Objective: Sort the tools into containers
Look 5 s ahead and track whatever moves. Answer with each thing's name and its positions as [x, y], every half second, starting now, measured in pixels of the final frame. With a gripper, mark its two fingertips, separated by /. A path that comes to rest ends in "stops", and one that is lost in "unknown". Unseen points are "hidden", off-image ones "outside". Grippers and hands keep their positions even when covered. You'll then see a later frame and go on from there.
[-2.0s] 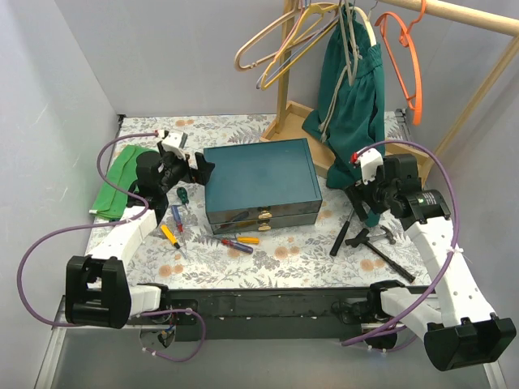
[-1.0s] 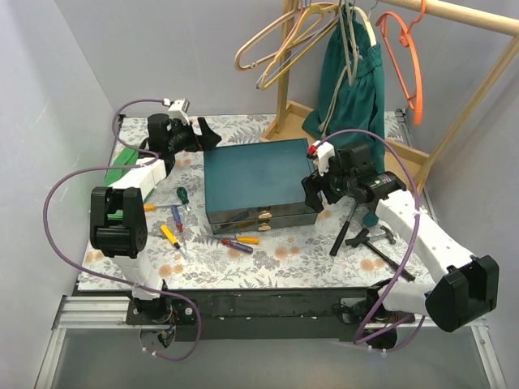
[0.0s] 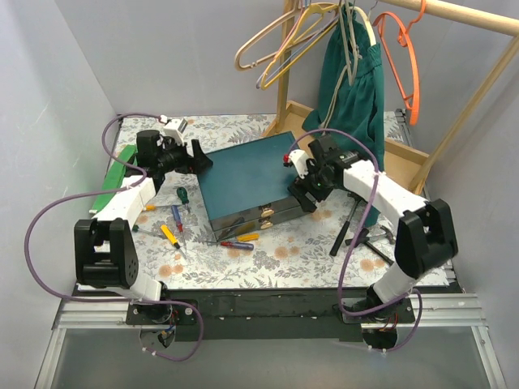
teal drawer box: [254, 185] [241, 174] [235, 169] [233, 167] [233, 167] [233, 167] [233, 167] [234, 170] [238, 177] [242, 182] [242, 182]
clear plastic drawer: [260, 203] [255, 191] [252, 183] [251, 181] [251, 181] [251, 181] [251, 181] [257, 183] [275, 187] [291, 190] [291, 190]
robot's left gripper: [196, 159]/[214, 162] [182, 164]/[205, 165] [193, 153]/[214, 152] [198, 143]/[219, 144] [196, 158]/[218, 157] [196, 161]/[217, 161] [195, 162]/[217, 162] [194, 161]/[216, 161] [194, 161]/[216, 161] [173, 155]/[198, 153] [169, 187]/[186, 182]
robot's right gripper: [304, 209]/[317, 192] [291, 180]/[307, 166] [286, 159]/[305, 147] [278, 161]/[298, 156] [273, 172]/[293, 172] [269, 173]/[288, 172] [265, 176]/[285, 176] [279, 182]/[300, 183] [310, 187]/[332, 188] [319, 184]/[340, 181] [317, 184]/[338, 179]

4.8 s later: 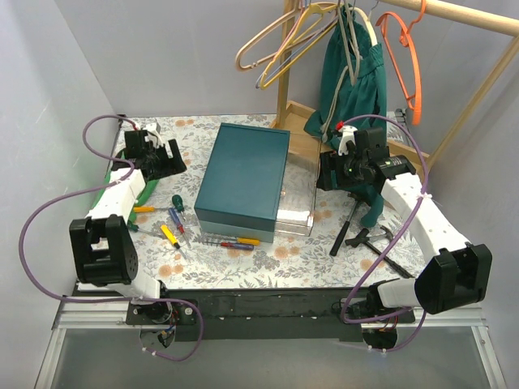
stubby green screwdriver: [178, 205] [178, 205] [182, 205] [215, 149] [259, 164] [284, 174] [303, 184] [310, 190] stops
blue and red screwdriver: [179, 225] [179, 225] [179, 225] [179, 225] [179, 225] [179, 225] [179, 225] [179, 225] [179, 225] [178, 227] [181, 193]
robot's left gripper: [165, 172]/[186, 167] [171, 196]/[186, 192] [177, 203]/[185, 200] [191, 122]/[199, 120] [269, 163]/[274, 164] [281, 168]/[286, 168] [275, 154]/[290, 156] [160, 170]/[175, 168] [166, 212]/[178, 206] [171, 215]/[179, 212] [178, 184]/[182, 182]

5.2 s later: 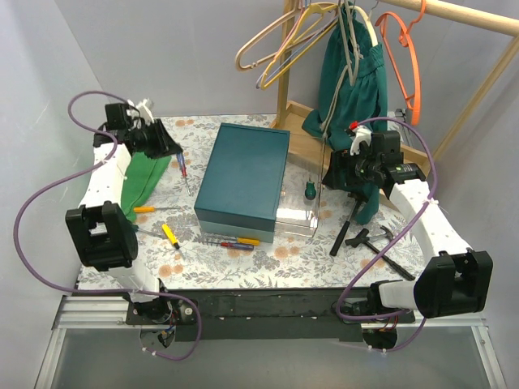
blue and red screwdriver: [183, 170] [245, 157] [278, 177] [290, 187] [297, 195] stops
yellow and black screwdriver: [173, 241] [173, 241] [173, 241] [173, 241] [173, 241] [173, 241] [172, 241] [175, 211] [207, 147] [278, 163] [295, 186]
robot's left gripper: [178, 152]/[182, 150] [249, 134]/[250, 134] [286, 156]/[287, 155] [291, 151]/[300, 149] [173, 151]/[187, 146] [167, 224]/[181, 220] [163, 231]/[173, 229] [175, 208]/[179, 207] [207, 114]/[210, 114] [292, 152]/[293, 152] [270, 141]/[279, 141]
robot's right gripper: [324, 180]/[345, 176] [326, 180]/[347, 176] [329, 182]/[350, 178] [329, 184]/[350, 180] [329, 184]/[351, 181] [327, 182]/[348, 180] [328, 182]/[348, 179] [328, 182]/[349, 179] [330, 182]/[351, 179] [332, 184]/[354, 180] [333, 187]/[354, 183]

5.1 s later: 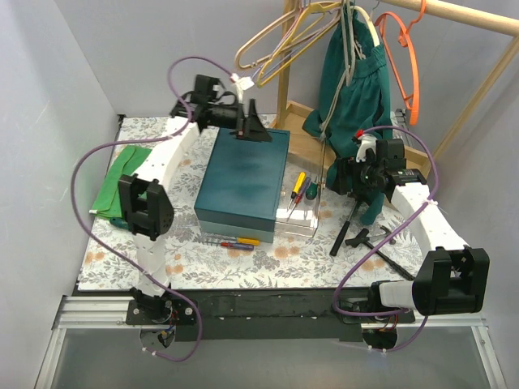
orange screwdriver: hidden [152, 209] [152, 209] [151, 207] [156, 192] [198, 139] [283, 151] [303, 175] [307, 180] stops
robot's left gripper: [263, 140]/[272, 139] [166, 180]/[178, 182] [153, 188]/[158, 197] [149, 204]/[150, 213] [155, 193]/[156, 196] [198, 143]/[200, 143] [285, 157]/[287, 156] [296, 171]/[306, 170] [192, 127]/[204, 130] [133, 208]/[135, 223] [137, 215]/[134, 229]

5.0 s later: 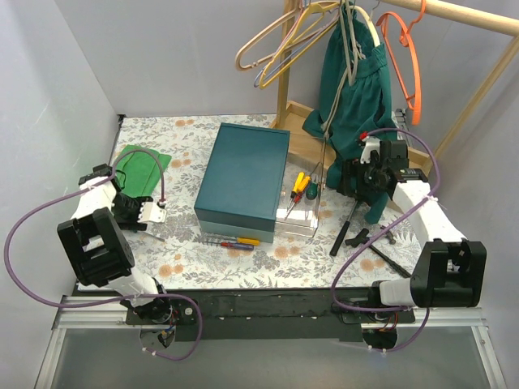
long green screwdriver: [135, 229] [136, 227] [137, 226] [138, 227] [139, 227] [182, 188] [249, 157] [295, 167] [285, 183] stops
robot's left gripper: [137, 215]/[133, 229] [138, 212]/[135, 226] [138, 212]/[136, 225] [143, 217]/[142, 231] [142, 229]/[142, 232] [150, 217]/[150, 219] [239, 146]/[240, 148] [299, 153]/[300, 153] [276, 125]/[293, 129] [216, 186]/[227, 212] [215, 235]/[214, 259]
robot's right gripper: [338, 189]/[360, 186] [339, 194]/[361, 192] [343, 200]/[364, 201] [346, 199]/[367, 201] [348, 195]/[369, 198] [349, 192]/[370, 194] [349, 191]/[370, 194] [351, 187]/[373, 188] [348, 185]/[369, 184] [334, 207]/[354, 200] [335, 207]/[356, 200]

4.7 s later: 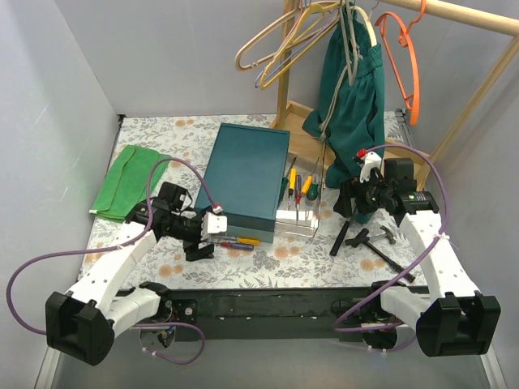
blue and red screwdriver: [231, 245] [231, 245] [232, 247] [236, 251] [249, 235] [280, 194] [304, 165] [299, 172] stops
robot's left gripper: [215, 233]/[214, 256] [223, 237]/[220, 260] [228, 243]/[225, 262] [229, 249]/[227, 262] [228, 255]/[228, 258] [293, 177]/[293, 180] [297, 161]/[308, 166] [243, 159]/[251, 180] [223, 239]/[218, 266] [229, 236]/[225, 261] [236, 241]/[234, 266]
robot's right gripper: [334, 207]/[355, 201] [340, 205]/[362, 198] [343, 204]/[366, 198] [343, 207]/[365, 201] [343, 207]/[366, 201] [343, 209]/[366, 203] stops

